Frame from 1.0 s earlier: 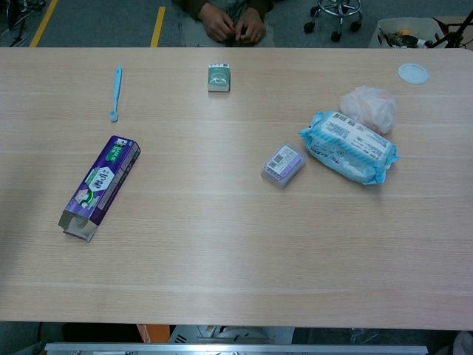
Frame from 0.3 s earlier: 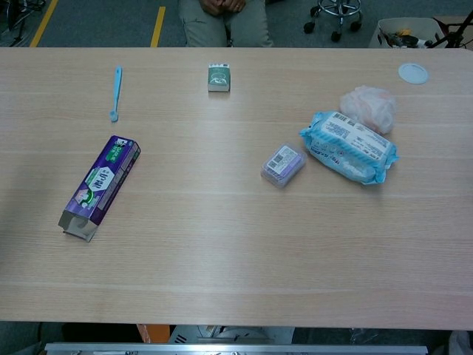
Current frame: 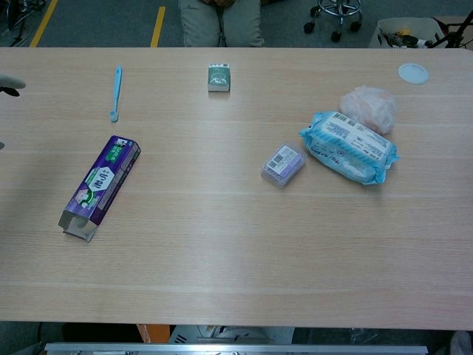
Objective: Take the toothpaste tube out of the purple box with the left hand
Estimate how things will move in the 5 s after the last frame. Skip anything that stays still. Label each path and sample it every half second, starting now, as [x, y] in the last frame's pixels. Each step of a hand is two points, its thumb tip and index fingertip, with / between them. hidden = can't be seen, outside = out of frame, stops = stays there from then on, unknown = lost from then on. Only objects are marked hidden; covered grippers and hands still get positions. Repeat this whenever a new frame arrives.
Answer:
purple toothpaste box: [100, 187] [100, 187] [100, 187] [100, 187] [110, 187] [121, 167] [119, 159] [119, 159] [120, 160] [119, 157] [116, 146]
left robot hand: [3, 145]/[24, 85] [52, 173]/[94, 117] [75, 185]/[123, 141] [68, 190]/[118, 149] [91, 199]/[139, 158] [120, 183]/[160, 134] [81, 164]/[116, 109] [84, 172]/[113, 127] [84, 171]/[104, 139] [81, 165]/[100, 137] [76, 153]/[98, 123]

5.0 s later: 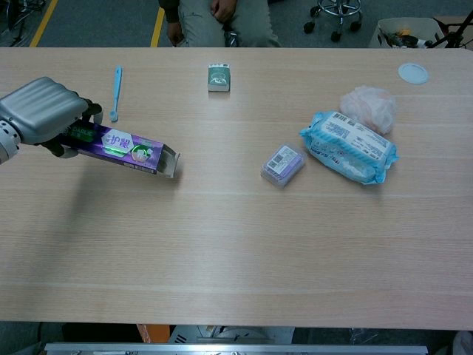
purple toothpaste box: [116, 146] [117, 140] [112, 129] [112, 130] [107, 117] [93, 104] [109, 129] [143, 153] [146, 174] [153, 186] [153, 186]
purple toothpaste tube with white cap: hidden hidden hidden [135, 146] [150, 144] [179, 144] stops
left robot hand: [76, 153]/[98, 123] [74, 142]/[101, 113] [71, 129]/[99, 101] [76, 132]/[108, 107] [66, 122]/[98, 91] [49, 109]/[78, 71] [68, 135]/[97, 95] [101, 161]/[123, 122] [103, 176]/[124, 137] [94, 167]/[118, 108] outside

